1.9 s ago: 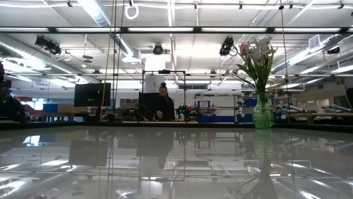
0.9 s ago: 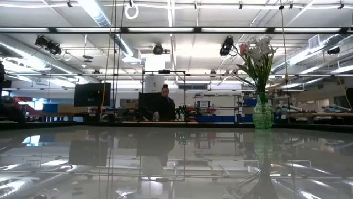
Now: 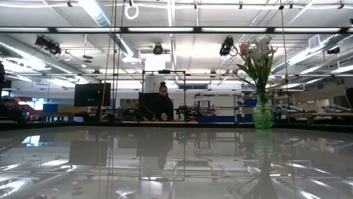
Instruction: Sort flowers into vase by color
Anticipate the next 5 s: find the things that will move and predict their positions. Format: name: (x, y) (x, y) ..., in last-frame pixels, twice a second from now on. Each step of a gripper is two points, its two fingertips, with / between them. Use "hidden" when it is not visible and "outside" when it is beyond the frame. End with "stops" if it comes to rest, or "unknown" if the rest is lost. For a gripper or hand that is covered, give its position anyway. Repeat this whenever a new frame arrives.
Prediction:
red flower bunch with green stem: hidden hidden hidden hidden hidden hidden hidden (71, 86) (140, 49) (211, 12) (225, 10)
robot's left gripper: (158, 0)/outside (154, 12)/(164, 2) (112, 34)/(128, 30) (71, 42)/(93, 38) outside outside outside outside (150, 43)/(151, 42) outside outside

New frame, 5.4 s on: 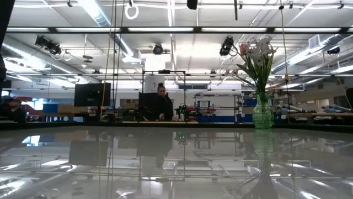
red flower bunch with green stem: (236, 9) (241, 12) (254, 14) (296, 10) hidden hidden hidden hidden hidden hidden hidden
robot's left gripper: outside outside outside outside (145, 6)/outside stops

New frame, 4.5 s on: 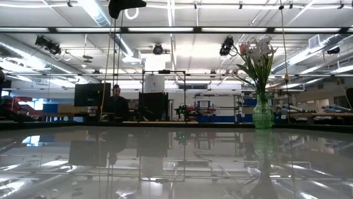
robot's left gripper: (146, 5)/outside (146, 5)/outside (146, 5)/outside (146, 5)/outside (146, 5)/outside (146, 5)/outside (146, 5)/outside (147, 1)/outside outside (130, 5)/(130, 5) (127, 40)/(127, 40)
robot's right gripper: outside outside outside outside outside outside outside outside outside (274, 17)/(274, 17) (279, 35)/(279, 35)

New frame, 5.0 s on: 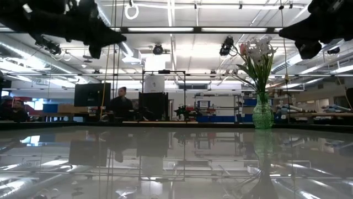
robot's left gripper: (127, 40)/(127, 40) (119, 50)/(119, 50) (115, 65)/(115, 65) (110, 55)/(110, 55) (97, 50)/(97, 49) (95, 55)/(95, 55) stops
robot's right gripper: (279, 35)/(279, 35) (279, 52)/(279, 52) (275, 58)/(275, 58) (273, 60)/(273, 60) (273, 61)/(273, 61) (272, 64)/(272, 64) (273, 60)/(273, 61) stops

